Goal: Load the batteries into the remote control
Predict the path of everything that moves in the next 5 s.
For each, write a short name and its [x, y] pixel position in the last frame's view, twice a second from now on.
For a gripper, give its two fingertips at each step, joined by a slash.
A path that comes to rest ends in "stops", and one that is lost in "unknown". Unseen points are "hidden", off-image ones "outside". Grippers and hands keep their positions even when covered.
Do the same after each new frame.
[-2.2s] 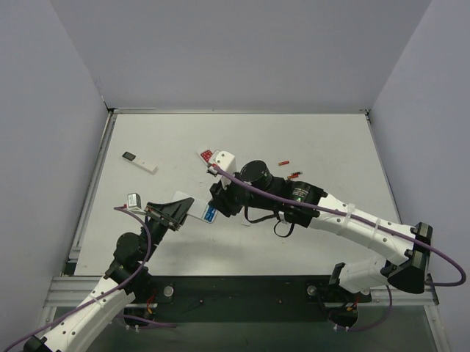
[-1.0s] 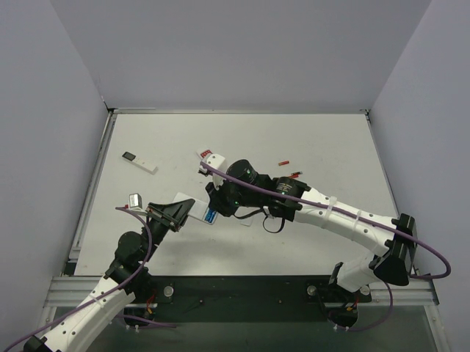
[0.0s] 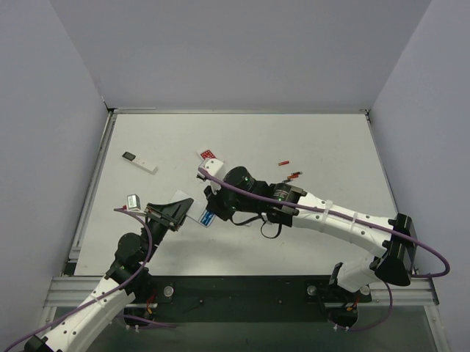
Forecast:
robot's right gripper: [206, 209]/[206, 209] [205, 208]/[205, 208] [202, 207]/[202, 207] [199, 212]/[200, 210] [197, 223]/[203, 209] [209, 204]/[220, 194] [206, 209]/[214, 204] [205, 207]/[207, 206] [210, 207]/[219, 202] [240, 217]/[252, 201] [247, 231]/[257, 216]

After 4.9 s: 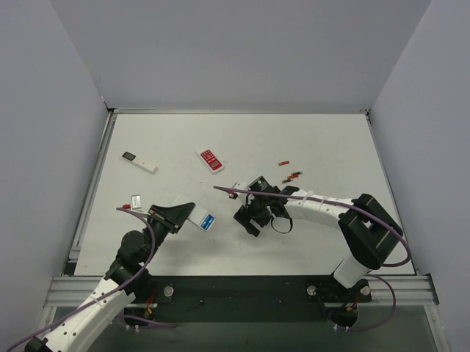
robot's right gripper: [248, 231]/[257, 215] [244, 226]/[250, 216] [244, 228]/[248, 220] [237, 216]/[242, 207] [217, 203]/[224, 193] [209, 212]/[215, 203] [207, 215]/[213, 206] stops

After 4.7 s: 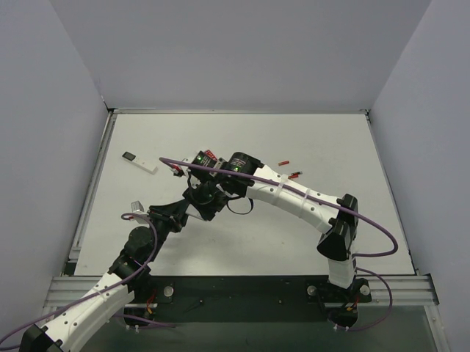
white remote control with blue batteries: [189, 208] [189, 208] [189, 208] [189, 208] [189, 208] [191, 206] [192, 205] [193, 205] [192, 204] [191, 201] [190, 198]
robot's left gripper: [191, 201]/[189, 198] [191, 201]/[189, 198] [191, 201]/[189, 198] [191, 201]/[189, 197] [191, 200]/[189, 197] [192, 199]/[190, 196] [192, 198]/[191, 195] [193, 197]/[191, 194] [190, 196]/[188, 193] [187, 192]/[186, 189] [184, 188]/[182, 185]
robot's right gripper: [205, 217]/[211, 208] [205, 217]/[212, 208] [205, 217]/[212, 208] [204, 217]/[212, 207] [205, 216]/[213, 206] [206, 213]/[213, 205] [208, 211]/[213, 205] [203, 211]/[213, 202] [207, 206]/[216, 200] [206, 203]/[210, 202] [203, 197]/[205, 198]

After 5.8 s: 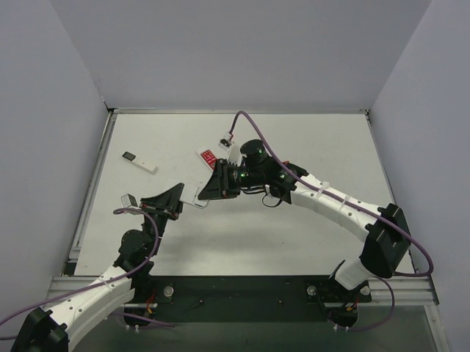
white remote control with blue batteries: [188, 193] [210, 194] [229, 199] [227, 217] [228, 222] [230, 223] [230, 222] [230, 222] [230, 222] [233, 223] [237, 226]
small white battery cover: [203, 201] [223, 199] [240, 201] [239, 219] [240, 227] [245, 228] [250, 230] [251, 231] [251, 231] [253, 231] [261, 228]
robot's left gripper: [183, 185]/[181, 183] [190, 192]/[182, 185] [189, 216]/[195, 205] [183, 218]/[197, 210] [189, 223]/[207, 219] [193, 216]/[214, 214] [200, 217]/[219, 217] [212, 232]/[228, 233] [195, 207]/[215, 205] [210, 210]/[228, 210] [216, 227]/[232, 227]
robot's right gripper: [200, 199]/[202, 199] [208, 199]/[210, 199] [243, 198]/[245, 198] [236, 221]/[238, 221] [237, 227]/[240, 227] [242, 226]/[249, 224] [250, 219]/[259, 216] [256, 224]/[267, 220] [256, 223]/[269, 219] stops

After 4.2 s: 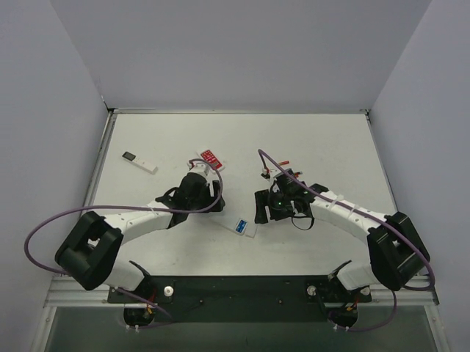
white remote control with blue batteries: [230, 222] [235, 224] [239, 228] [239, 228] [241, 232] [244, 239] [246, 243] [245, 243] [242, 242] [228, 237] [228, 237]
small white battery cover: [251, 231] [254, 230] [267, 227] [267, 227] [267, 227] [267, 227] [267, 227] [267, 227] hidden [267, 227] [267, 227]
robot's left gripper: [205, 203]/[224, 203] [213, 218]/[229, 218] [208, 220]/[227, 222] [219, 217]/[236, 234] [237, 227]/[244, 241] [238, 232]/[245, 247] [231, 233]/[243, 253] [180, 194]/[204, 201] [150, 192]/[176, 193] [138, 191]/[164, 189] [132, 191]/[158, 187]
robot's right gripper: [256, 221]/[270, 218] [258, 223]/[271, 219] [262, 223]/[276, 220] [268, 220]/[282, 219] [271, 223]/[285, 221] [271, 223]/[285, 220] [270, 223]/[284, 220] [255, 231]/[268, 226] [248, 243]/[261, 237] [231, 251]/[242, 244] [261, 224]/[270, 211]

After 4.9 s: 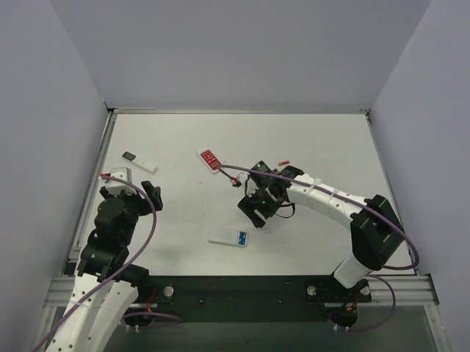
robot's left gripper: [132, 191]/[158, 187] [132, 191]/[158, 188] [132, 191]/[158, 188] [132, 191]/[158, 188] [133, 192]/[159, 188] [135, 192]/[161, 189] [141, 197]/[165, 192] [136, 197]/[160, 191] stops
robot's right gripper: [255, 227]/[265, 214] [271, 232]/[274, 218] [271, 232]/[273, 218] [270, 231]/[271, 219] [267, 231]/[268, 220] [264, 234]/[265, 224] [250, 237]/[251, 226] [245, 243]/[246, 233] stops

